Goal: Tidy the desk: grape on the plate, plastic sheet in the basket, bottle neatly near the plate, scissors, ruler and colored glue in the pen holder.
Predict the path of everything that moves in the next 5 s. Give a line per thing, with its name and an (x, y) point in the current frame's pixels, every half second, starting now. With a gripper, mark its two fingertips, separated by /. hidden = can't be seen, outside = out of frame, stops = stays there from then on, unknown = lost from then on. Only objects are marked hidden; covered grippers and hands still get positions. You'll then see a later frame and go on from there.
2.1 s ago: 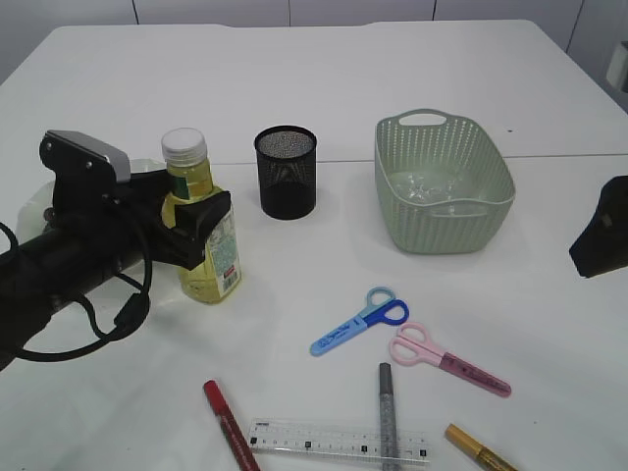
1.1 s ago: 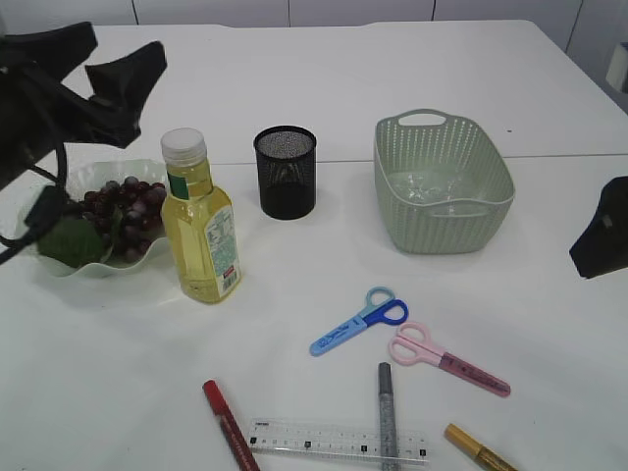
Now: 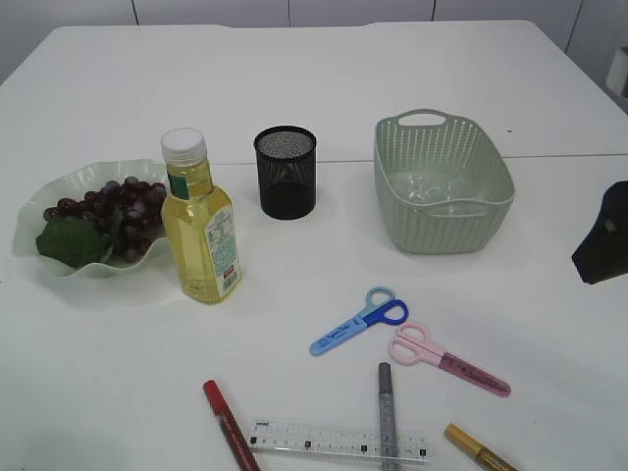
pink scissors: (446, 358) (446, 358) (446, 358) (446, 358) (446, 358) (446, 358) (446, 358) (446, 359) (445, 364) (429, 324) (373, 230)
robot's right gripper: (586, 270)/outside (584, 285)/outside (577, 261)/outside (503, 311)/(535, 271) (461, 365)/(479, 325) (437, 364)/(454, 329) (435, 379)/(450, 344) (432, 379)/(445, 352) (434, 372)/(441, 358) (434, 327)/(441, 313) (352, 256)/(362, 245)

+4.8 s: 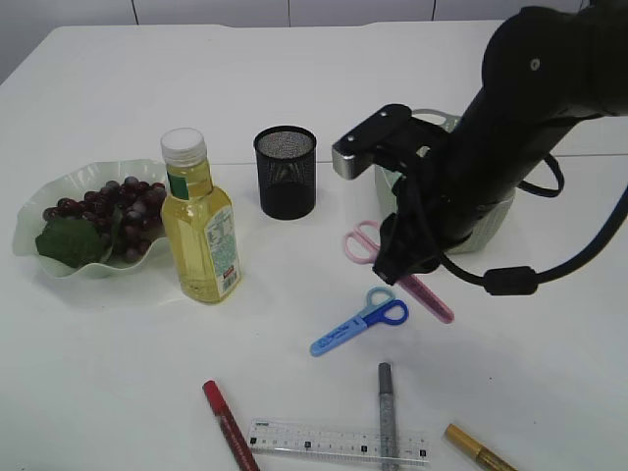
pink scissors: (396, 271) (325, 147) (297, 93) (285, 89) (284, 117) (290, 143) (295, 163) stops
robot's right gripper: (385, 275)/(395, 263) (321, 137)/(334, 130) (293, 58)/(304, 56) (273, 80)/(282, 75) (278, 109)/(286, 102) (287, 111)/(301, 100) (327, 65)/(344, 58) (367, 78)/(390, 71) (393, 235)/(423, 226) (357, 225)/(394, 241) (342, 240)/(369, 265)

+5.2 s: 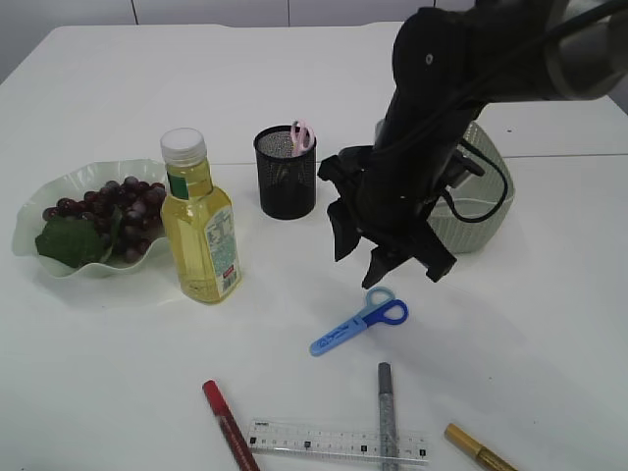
blue scissors: (361, 321) (361, 321) (361, 321) (361, 321) (361, 321) (359, 323) (346, 323) (333, 269) (326, 205) (312, 126) (299, 56)
robot's right gripper: (342, 259)/(367, 283) (349, 286)/(373, 309) (345, 299)/(368, 321) (345, 312)/(368, 334) (346, 316)/(368, 338) (351, 322)/(362, 332) (338, 323)/(348, 330) (327, 270)/(339, 274) (323, 207)/(334, 208) (313, 89)/(321, 91) (295, 64)/(302, 63)

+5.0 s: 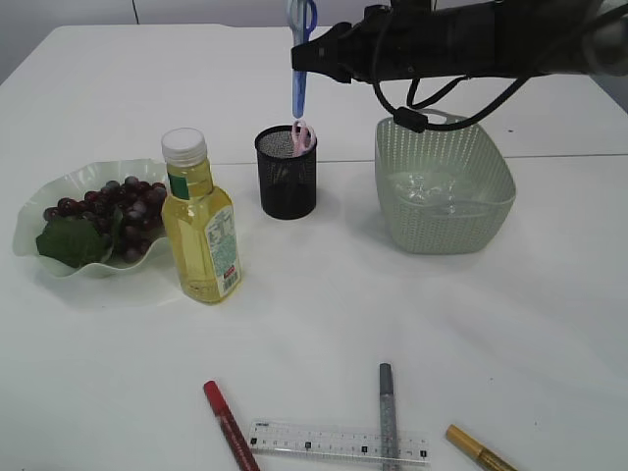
blue scissors: (300, 54) (289, 84) (286, 102) (288, 164) stops
robot's right gripper: (296, 60)/(303, 60) (288, 91)/(294, 87) (285, 108)/(292, 102) (281, 106)/(296, 97) (319, 71)/(336, 65) (367, 180)/(382, 166) (372, 369)/(380, 337) (339, 439)/(346, 390) (335, 452)/(342, 403) outside/(344, 420) outside/(344, 428)

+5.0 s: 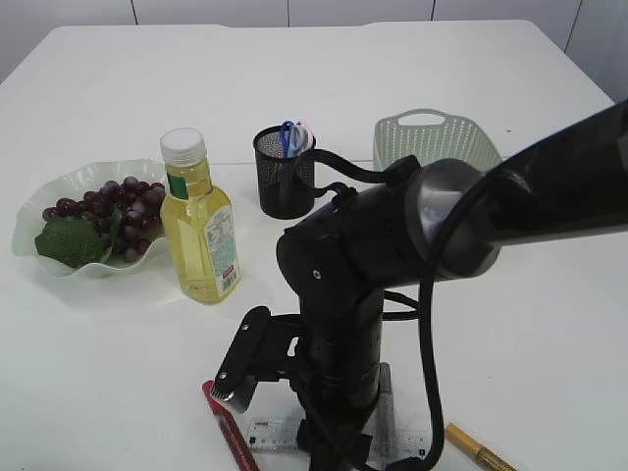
clear plastic ruler: (339, 443) (324, 416) (330, 272) (330, 147) (318, 69) (292, 65) (288, 79) (285, 83) (285, 83) (285, 84) (286, 93)
red glitter glue pen: (235, 435) (225, 441) (200, 455) (191, 459) (200, 453) (194, 457) (197, 455) (201, 452) stops
robot's right gripper: outside/(344, 428) (320, 439)/(325, 410) (316, 303)/(328, 282) (328, 87)/(343, 84) (302, 68)/(314, 64) (286, 79)/(296, 73) (280, 88)/(289, 81) (278, 88)/(287, 80) (278, 89)/(287, 80) (278, 89)/(288, 80) (278, 96)/(288, 86)

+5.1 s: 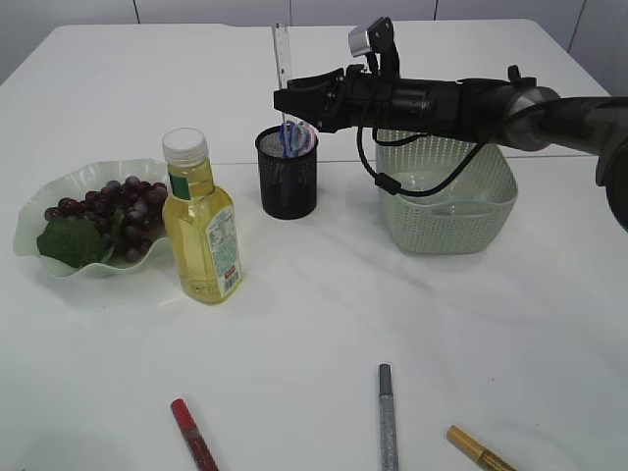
clear plastic ruler: (286, 95) (282, 131) (281, 153) (281, 153) (281, 153) hidden hidden (281, 153) stops
robot's right gripper: (278, 98)/(288, 89) (276, 100)/(290, 87) (290, 75)/(308, 71) (322, 96)/(344, 97) (330, 184)/(360, 173) (199, 342)/(248, 313) (176, 452)/(227, 421) (165, 444)/(215, 420) outside/(216, 448) (191, 460)/(207, 450) outside

